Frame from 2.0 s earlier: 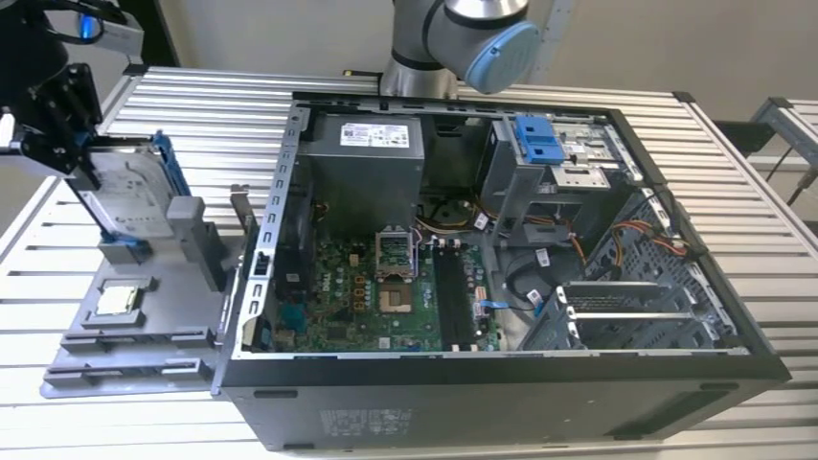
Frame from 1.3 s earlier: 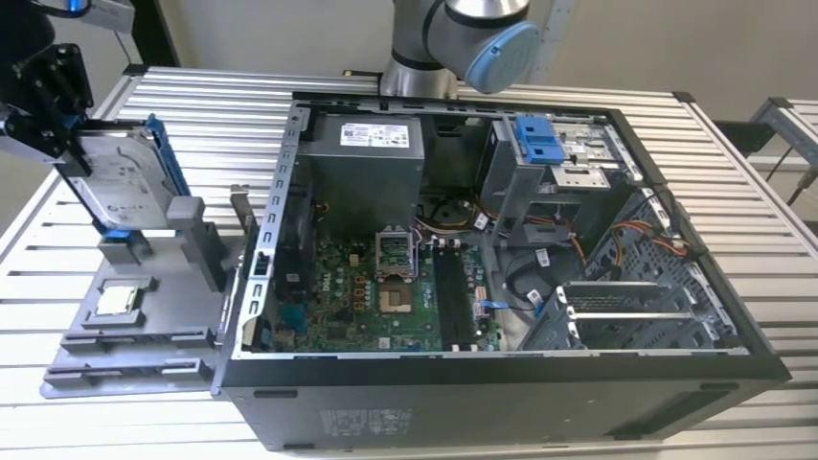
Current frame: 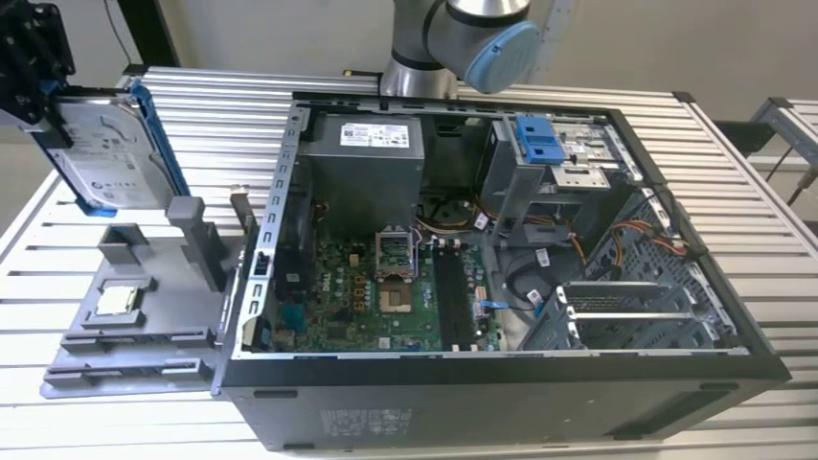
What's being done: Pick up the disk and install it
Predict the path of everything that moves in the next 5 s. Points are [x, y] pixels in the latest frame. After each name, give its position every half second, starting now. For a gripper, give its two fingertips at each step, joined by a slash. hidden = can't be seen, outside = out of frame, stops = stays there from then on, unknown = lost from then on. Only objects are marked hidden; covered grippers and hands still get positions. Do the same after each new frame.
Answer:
hard disk in blue caddy: [112, 152] [108, 143] [103, 134] [98, 125] [92, 111] [87, 102] [83, 93] [83, 93] [82, 92] [79, 84] [75, 76]
gripper: [66, 144]/[66, 144] [59, 133]/[59, 133] [53, 123]/[53, 123] [45, 111]/[45, 111] [37, 99]/[37, 99] [29, 87]/[29, 87] [26, 82]/[26, 82] [26, 82]/[26, 82] [25, 79]/[25, 79] [19, 71]/[19, 71] [14, 63]/[14, 63]

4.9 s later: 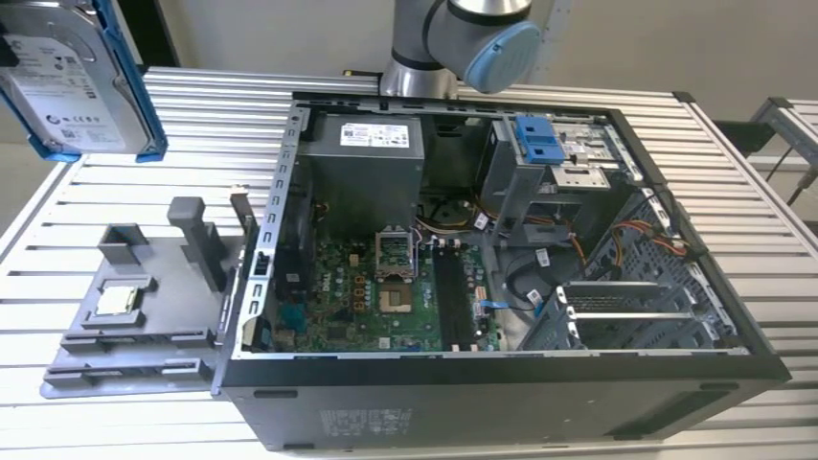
hard disk in blue caddy: [75, 77] [74, 75] [73, 72] [72, 68] [68, 62] [61, 53] [54, 44] [47, 35] [40, 26] [47, 20] [75, 21]
gripper: [15, 64]/[15, 64] [14, 62]/[14, 62] [12, 60]/[12, 60] [10, 56]/[10, 56] [5, 48]/[5, 48] outside outside outside outside outside outside

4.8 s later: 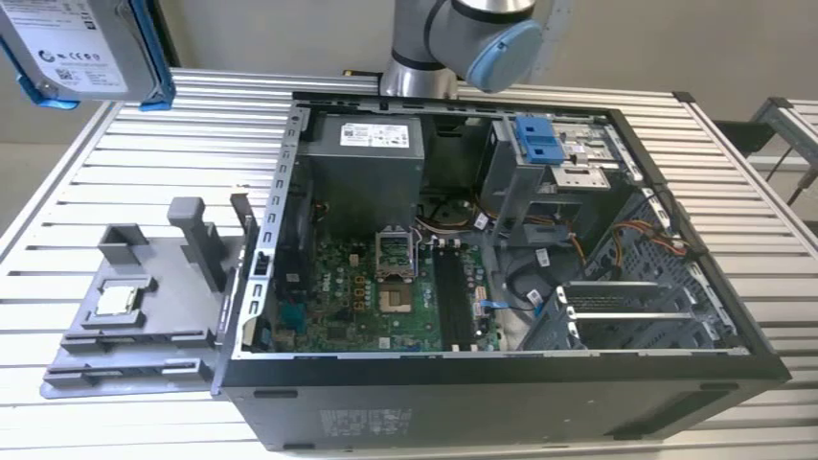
hard disk in blue caddy: [63, 20] [94, 21] [125, 22] [157, 23] [187, 24] [218, 25] [248, 26] [278, 27] [309, 29] [339, 30] [368, 31]

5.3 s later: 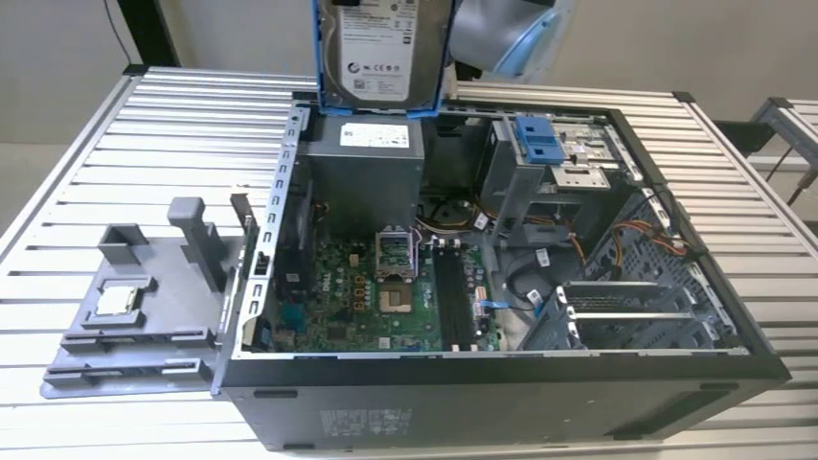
hard disk in blue caddy: [385, 32] [413, 33] [435, 35] [442, 36] [442, 36] [442, 36] [454, 36] [469, 37] [488, 39] [507, 40] [525, 42]
gripper: outside [381, 1]/[381, 1] [405, 2]/[405, 2] [406, 2]/[406, 2] [406, 2]/[406, 2] [406, 2]/[406, 2] [418, 2]/[418, 2] [442, 4]/[442, 4] [465, 6]/[465, 6] [483, 10]/[483, 10] [496, 16]/[496, 16]

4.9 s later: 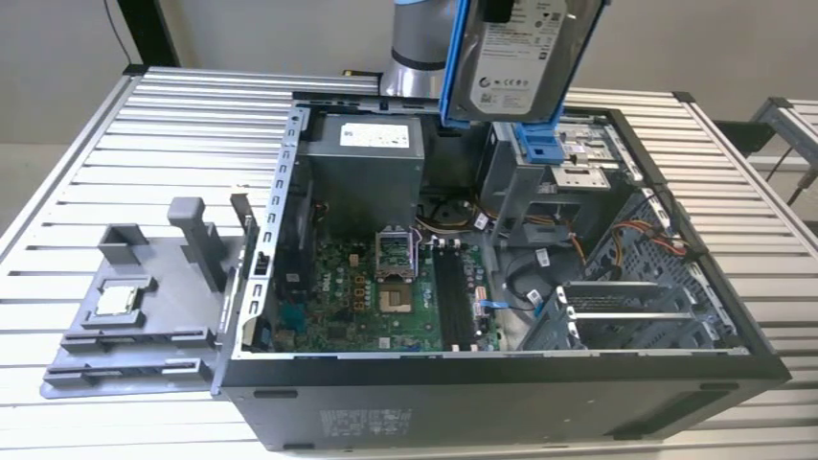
hard disk in blue caddy: [523, 41] [535, 48] [547, 55] [559, 63] [571, 71] [583, 79] [597, 87] [608, 95] [619, 103] [625, 106] [631, 110]
gripper: [494, 14]/[494, 14] [505, 20]/[505, 20] [517, 27]/[517, 27] [529, 33]/[529, 33] [541, 40]/[541, 40] [553, 47]/[553, 47] [564, 55]/[564, 55] [575, 63]/[575, 63] [581, 68]/[581, 68] [582, 68]/[582, 68] [587, 73]/[587, 73]

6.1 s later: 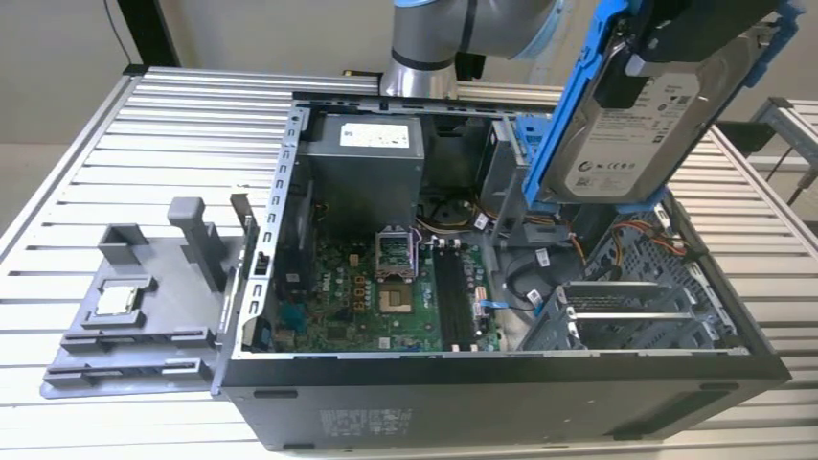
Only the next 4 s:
hard disk in blue caddy: [644, 118] [652, 122] [661, 126] [661, 126] [660, 128] stops
gripper: [613, 93]/[613, 93] [622, 101]/[622, 101] [625, 106]/[625, 106] stops

